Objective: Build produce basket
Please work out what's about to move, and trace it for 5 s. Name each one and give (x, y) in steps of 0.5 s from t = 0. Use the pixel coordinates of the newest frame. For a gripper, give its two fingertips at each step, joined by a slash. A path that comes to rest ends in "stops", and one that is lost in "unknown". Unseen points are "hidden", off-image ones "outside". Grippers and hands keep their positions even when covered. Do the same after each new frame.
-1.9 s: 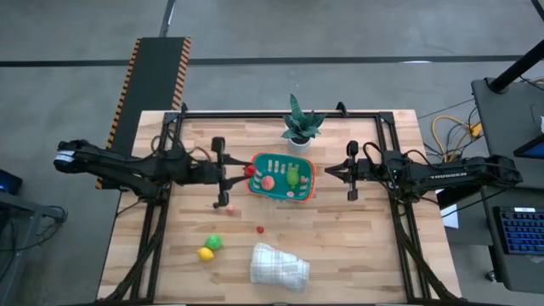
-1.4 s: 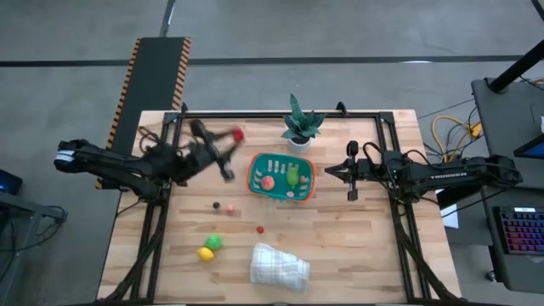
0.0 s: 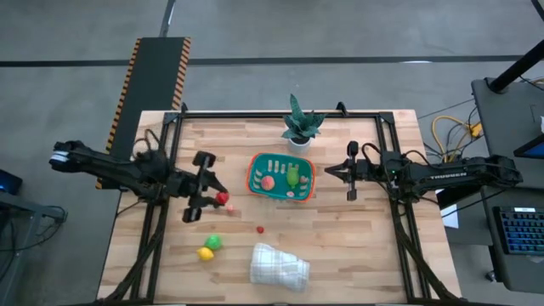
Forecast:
red strawberry: (222, 198) (206, 206) (232, 156) (225, 133) (238, 172) (247, 155) (262, 143) (271, 149) (276, 152) (279, 154) (279, 158)
robot's left gripper: (220, 190)/(218, 198) (205, 196)/(203, 204) (227, 146)/(230, 154) (212, 118)/(218, 124) (236, 165)/(238, 173) (238, 145)/(242, 153) (263, 136)/(266, 144) (271, 145)/(273, 152) (274, 150)/(275, 156) (278, 148)/(279, 154) (279, 154)/(280, 160)

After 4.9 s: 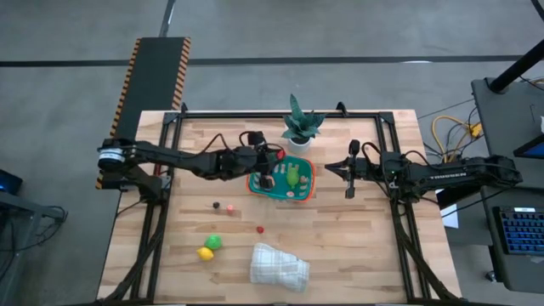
red strawberry: (280, 155) (278, 169) (275, 170) (275, 173) (277, 175) stops
robot's left gripper: (280, 150)/(281, 156) (280, 164)/(280, 170) (275, 164)/(275, 171) (273, 157)/(274, 167) (237, 161)/(240, 172) (221, 187)/(225, 196) (218, 196)/(221, 206) (221, 200)/(224, 209) (220, 200)/(221, 210) (216, 199)/(213, 208) (219, 198)/(216, 207)

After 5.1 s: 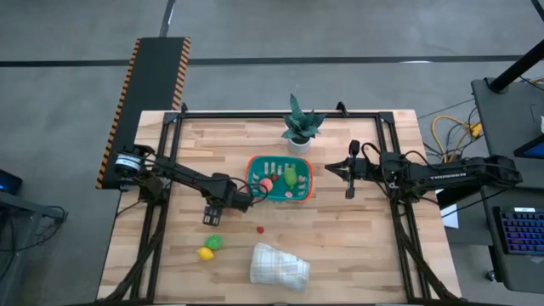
dark berry: hidden hidden hidden hidden hidden hidden (244, 174) (249, 160) (256, 176) stops
robot's left gripper: (219, 198)/(217, 207) (218, 199)/(216, 209) (219, 200)/(218, 209) (219, 203)/(218, 208) (218, 201)/(218, 205) (232, 184)/(232, 189) (247, 173)/(248, 179) (246, 149)/(248, 155) (257, 170)/(257, 176) (260, 170)/(260, 176) (253, 153)/(255, 158)

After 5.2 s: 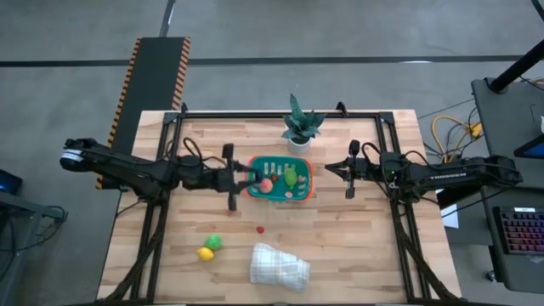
dark berry: (258, 176) (257, 176) (255, 163) (254, 163) (249, 162) (242, 169) (236, 175) (238, 176) (212, 190) (224, 171) (221, 156)
robot's left gripper: (259, 170)/(259, 176) (255, 166)/(256, 172) (254, 155)/(256, 160) (256, 160)/(258, 166) (253, 158)/(255, 164) (246, 168)/(248, 174) (228, 140)/(231, 145) (236, 170)/(236, 177) (210, 184)/(210, 191) (221, 127)/(225, 131) (230, 166)/(231, 173)

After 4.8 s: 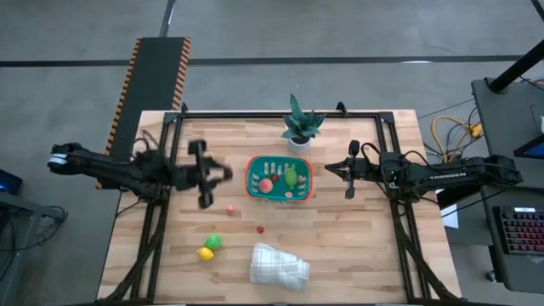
dark berry: (228, 173) (210, 131) (201, 207) (238, 168) hidden hidden hidden hidden (275, 187) stops
robot's left gripper: (228, 167)/(229, 173) (213, 130)/(217, 134) (211, 204)/(209, 210) (235, 164)/(236, 170) (270, 145)/(272, 150) (279, 162)/(279, 167) (273, 169)/(273, 175) (273, 163)/(273, 174) (246, 165)/(246, 177) (231, 174)/(232, 186) (227, 191)/(233, 200)

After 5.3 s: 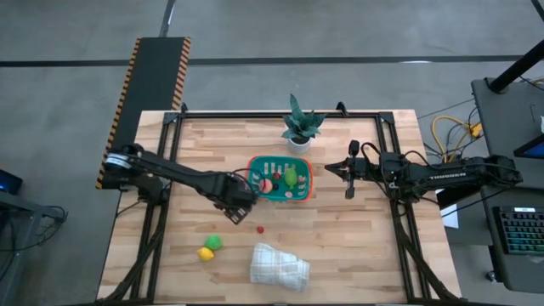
green lime: (213, 242) (213, 242) (213, 242) (211, 241) (199, 235) (196, 232) (201, 237) (204, 245) stops
yellow lemon: (205, 253) (205, 253) (205, 253) (205, 255) (203, 262) (203, 268) (203, 268) (203, 265) (203, 264) stops
robot's left gripper: (226, 200)/(233, 208) (228, 199)/(233, 208) (231, 203)/(231, 213) (234, 208)/(233, 218) (233, 206)/(233, 216) (233, 208)/(233, 215) (234, 207)/(234, 209) (235, 204)/(235, 206) (236, 195)/(236, 197) (240, 190)/(240, 193) (253, 184)/(253, 186)

